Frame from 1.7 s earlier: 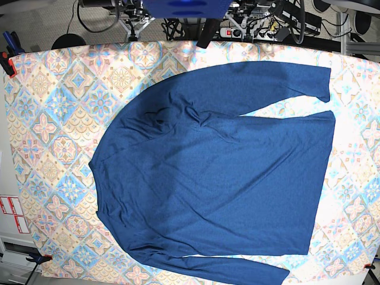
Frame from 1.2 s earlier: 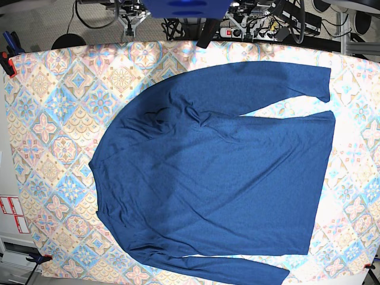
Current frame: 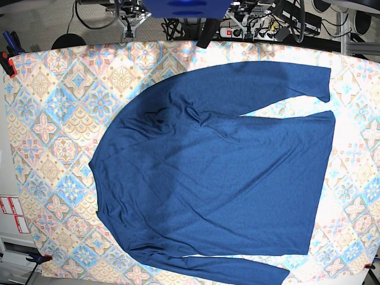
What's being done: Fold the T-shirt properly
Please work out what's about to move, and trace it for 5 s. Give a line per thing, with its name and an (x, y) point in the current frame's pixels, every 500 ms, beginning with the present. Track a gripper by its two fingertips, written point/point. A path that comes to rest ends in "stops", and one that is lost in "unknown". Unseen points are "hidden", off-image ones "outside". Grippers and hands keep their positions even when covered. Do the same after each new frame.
robot's left gripper: (236, 13)/(236, 13) (245, 5)/(245, 5) outside outside outside (294, 27)/(294, 27) (325, 54)/(321, 55) (317, 64)/(309, 70) (310, 58)/(303, 65) (306, 68)/(299, 75) (312, 59)/(306, 66)
robot's right gripper: (138, 8)/(138, 8) outside outside outside outside (66, 26)/(66, 26) (97, 52)/(97, 52) (101, 64)/(101, 64) (100, 69)/(100, 69) (100, 70)/(100, 70) (108, 68)/(108, 68)

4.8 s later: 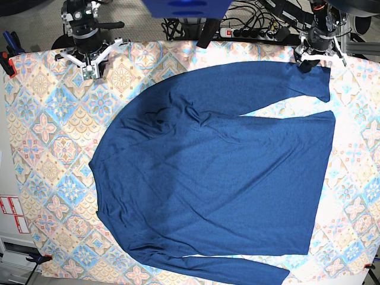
robot's left gripper: (305, 61)/(299, 67) (313, 63)/(307, 70) (312, 72)/(307, 78) (303, 75)/(302, 75) (303, 74)/(302, 75) (303, 73)/(302, 73) (303, 73)/(302, 73) (303, 73)/(302, 73) (303, 73)/(302, 73) (304, 72)/(304, 72) (306, 82)/(305, 82)
robot's right gripper: (100, 69)/(100, 69) (107, 68)/(107, 68) (107, 68)/(107, 68) (127, 81)/(127, 81) (130, 111)/(121, 113) (123, 116)/(114, 115) (126, 114)/(118, 113) (126, 114)/(119, 113) (122, 114)/(122, 114) (116, 114)/(116, 113) (117, 114)/(117, 114)

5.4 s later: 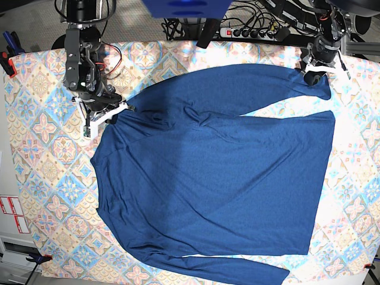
blue long-sleeved T-shirt: (214, 172) (214, 176) (214, 183) (214, 192) (214, 192) (214, 192) (214, 191) (214, 191) (214, 192) (214, 193) (214, 198)
robot's left gripper: (306, 82)/(305, 82) (307, 82)/(307, 82) (320, 102)/(319, 102) (336, 138)/(336, 139) (326, 143)/(326, 143) (326, 123)/(315, 131) (327, 110)/(317, 119) (322, 115)/(314, 126) (309, 128)/(304, 134) (321, 132)/(320, 133) (324, 161)/(324, 161)
robot's right gripper: (117, 114)/(117, 114) (117, 114)/(117, 114) (117, 124)/(116, 124) (116, 145)/(116, 145) (116, 146)/(116, 146) (116, 144)/(116, 144) (117, 137)/(117, 137) (117, 137)/(117, 137) (117, 137)/(116, 137) (121, 139)/(121, 139) (119, 159)/(119, 159)

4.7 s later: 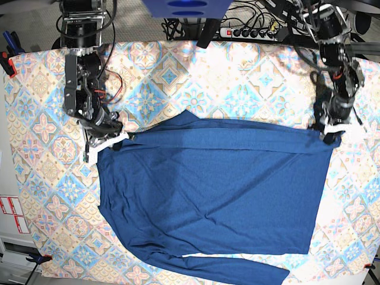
blue long-sleeved T-shirt: (214, 194) (213, 201) (213, 206) stops
robot's left gripper: (324, 143)/(323, 144) (323, 169)/(322, 170) (317, 172)/(317, 172) (320, 162)/(314, 170) (323, 141)/(312, 155) (323, 144)/(311, 158) (323, 140)/(312, 155) (319, 138)/(308, 152) (319, 137)/(308, 151) (320, 147)/(309, 161) (316, 146)/(307, 161)
robot's right gripper: (122, 141)/(121, 141) (113, 152)/(113, 152) (108, 172)/(108, 172) (111, 167)/(107, 164) (111, 156)/(104, 152) (113, 154)/(106, 150) (113, 150)/(107, 147) (114, 151)/(107, 147) (121, 147)/(115, 144) stops

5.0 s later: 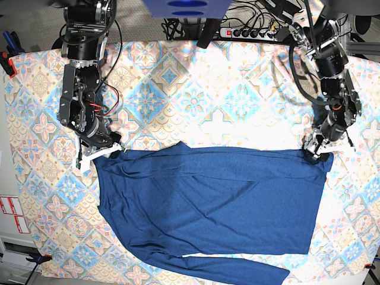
robot's right gripper: (121, 148)/(115, 145) (123, 142)/(116, 138) (122, 144)/(115, 140) (122, 143)/(115, 139) (122, 143)/(116, 139) (125, 142)/(118, 138) (127, 152)/(121, 148) (127, 148)/(121, 144) (131, 142)/(125, 138) stops

